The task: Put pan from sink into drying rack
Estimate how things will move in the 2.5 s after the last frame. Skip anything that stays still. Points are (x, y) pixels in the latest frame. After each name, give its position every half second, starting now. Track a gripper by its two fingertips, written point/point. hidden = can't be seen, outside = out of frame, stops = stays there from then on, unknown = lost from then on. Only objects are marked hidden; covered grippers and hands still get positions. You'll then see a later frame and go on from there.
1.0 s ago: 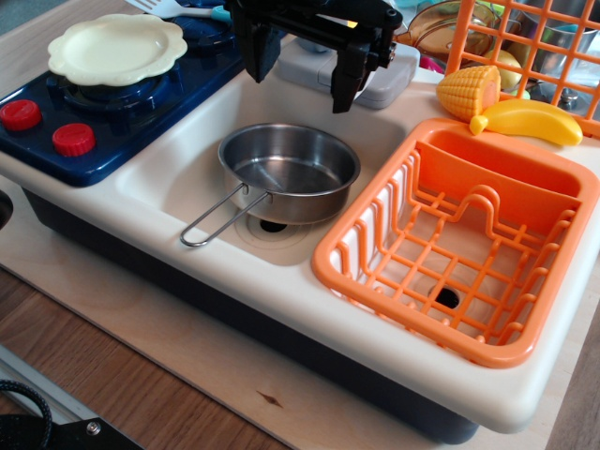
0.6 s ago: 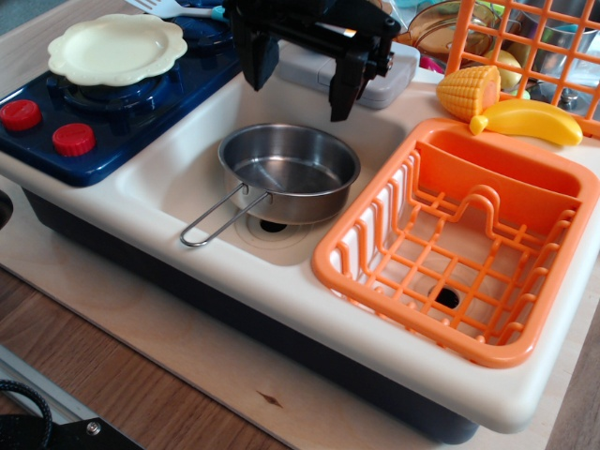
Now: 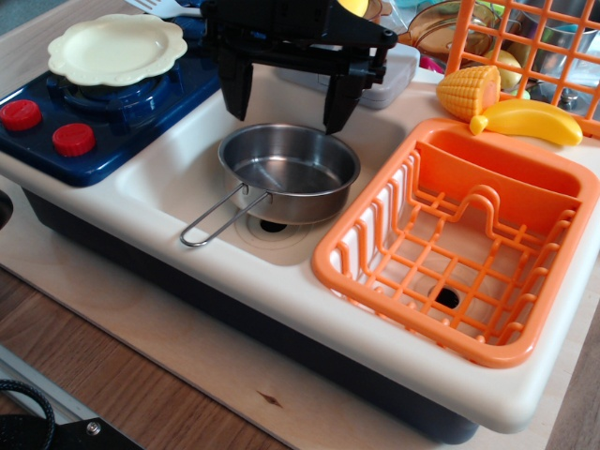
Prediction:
small steel pan with wire handle: (284, 176) (284, 176) (284, 176) (289, 185) (307, 142) (369, 136)
black robot gripper: (241, 120)/(330, 134) (204, 164)/(287, 170) (186, 200)/(266, 202) (220, 191)/(244, 191) (234, 141)/(250, 138) (279, 134)/(299, 130)

